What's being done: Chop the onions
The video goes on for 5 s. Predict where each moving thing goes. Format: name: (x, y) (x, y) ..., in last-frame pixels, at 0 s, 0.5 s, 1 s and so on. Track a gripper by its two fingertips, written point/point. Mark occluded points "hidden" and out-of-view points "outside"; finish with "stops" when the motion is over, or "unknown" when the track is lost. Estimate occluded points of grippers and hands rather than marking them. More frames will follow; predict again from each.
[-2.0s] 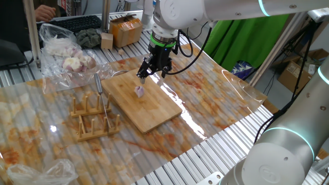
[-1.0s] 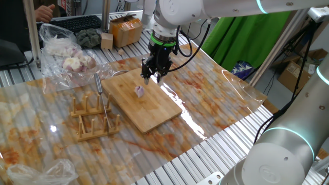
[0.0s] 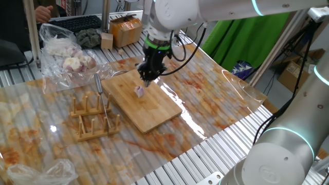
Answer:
gripper: (144, 86)/(144, 86) (135, 91)/(135, 91) (126, 95)/(126, 95) (119, 98)/(119, 98) (117, 99)/(117, 99) (118, 99)/(118, 99) (118, 99)/(118, 99) (116, 100)/(116, 100) (104, 103)/(113, 103) (100, 106)/(110, 106) (97, 108)/(107, 108)

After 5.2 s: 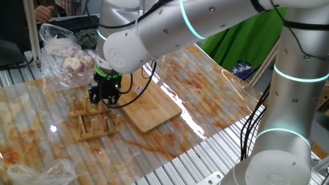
steel cleaver: (103, 100) (103, 100) (103, 100) (103, 100) (103, 100) (103, 101) (103, 101) (103, 103) (102, 105) stops

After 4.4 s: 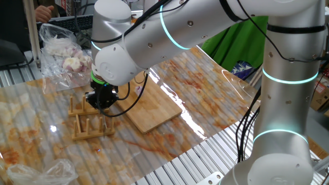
steel cleaver: (101, 106) (101, 106) (101, 106) (102, 105) (104, 95) (107, 87) (115, 86) (126, 83) (133, 78) stops
gripper: (98, 112)/(103, 111) (98, 112)/(103, 111) (98, 112)/(103, 111) (98, 112)/(103, 111) (104, 98)/(104, 98) (105, 95)/(105, 95) (114, 89)/(114, 89) (123, 83)/(123, 83) (129, 78)/(129, 78) stops

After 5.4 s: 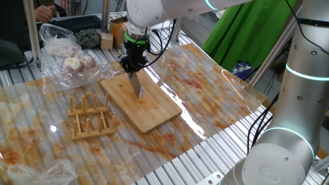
steel cleaver: (132, 76) (133, 76) (143, 76) (144, 79) (142, 82) (137, 85) (137, 86) (136, 86) (137, 85) (142, 81) (141, 83)
gripper: (130, 77)/(130, 77) (132, 76)/(132, 76) (141, 77)/(141, 77) (140, 80)/(141, 80) (139, 82)/(139, 82) (134, 87)/(134, 87) (133, 90)/(133, 90) (133, 89)/(133, 89) (137, 82)/(138, 82) stops

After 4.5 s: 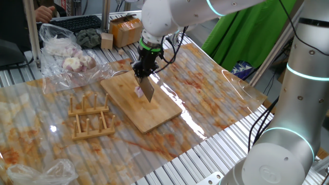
steel cleaver: (142, 81) (141, 83) (141, 85) (140, 88) (140, 88) (139, 89) (140, 87) (142, 82) (144, 82) (143, 85) (141, 89)
gripper: (140, 82)/(140, 81) (139, 82)/(140, 82) (139, 85)/(139, 85) (137, 89)/(137, 89) (137, 89)/(138, 89) (137, 91)/(137, 91) (138, 87)/(138, 87) (140, 83)/(140, 83) (141, 83)/(142, 83) (139, 88)/(140, 88) (138, 90)/(138, 90)

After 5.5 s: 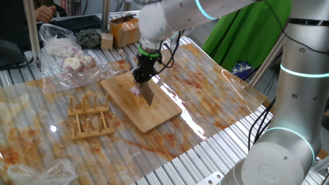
steel cleaver: (142, 85) (145, 82) (146, 83) (143, 89) (143, 88) (146, 83) (148, 83) (146, 90) (146, 88) (147, 86) (151, 84)
gripper: (140, 86)/(140, 86) (143, 84)/(143, 83) (142, 85)/(142, 85) (140, 90)/(141, 90) (140, 89)/(140, 89) (142, 85)/(142, 85) (145, 84)/(145, 84) (143, 90)/(144, 90) (143, 90)/(143, 90) (144, 88)/(145, 88) (148, 86)/(148, 86)

